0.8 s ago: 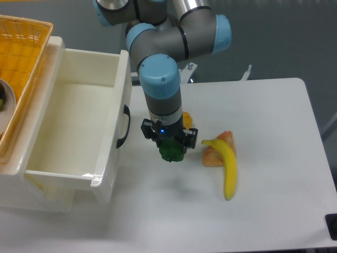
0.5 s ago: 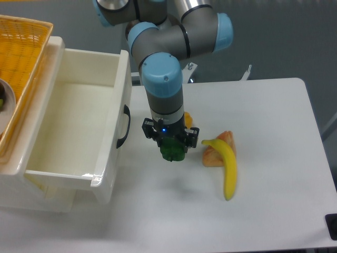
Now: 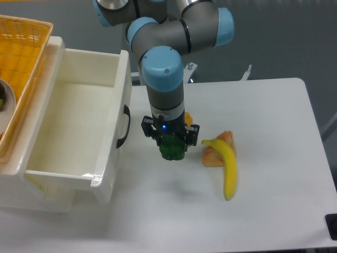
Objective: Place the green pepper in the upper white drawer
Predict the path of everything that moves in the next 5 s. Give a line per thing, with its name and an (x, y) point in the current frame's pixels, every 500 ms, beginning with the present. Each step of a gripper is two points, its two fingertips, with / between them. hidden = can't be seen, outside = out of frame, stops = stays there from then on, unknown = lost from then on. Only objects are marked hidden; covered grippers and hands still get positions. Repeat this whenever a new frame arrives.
green pepper: (172, 147) (165, 138) (161, 121) (153, 109) (144, 99) (132, 92) (114, 91) (102, 93) (95, 96) (92, 99) (88, 102)
gripper: (181, 149)/(164, 146) (172, 139)/(155, 136) (170, 123)/(152, 119) (162, 111)/(143, 108) (154, 100)/(134, 97) (143, 93)/(123, 89) (122, 94)/(101, 88) (110, 96)/(89, 89) (105, 101)/(82, 94) (102, 103)/(78, 95) (100, 107)/(74, 98)

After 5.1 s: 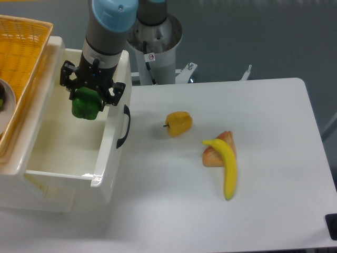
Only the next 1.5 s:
green pepper: (87, 103) (79, 114) (71, 124) (63, 135)
gripper: (99, 108)/(72, 98) (100, 109)/(70, 98) (105, 105)/(72, 91) (125, 102)/(90, 89)

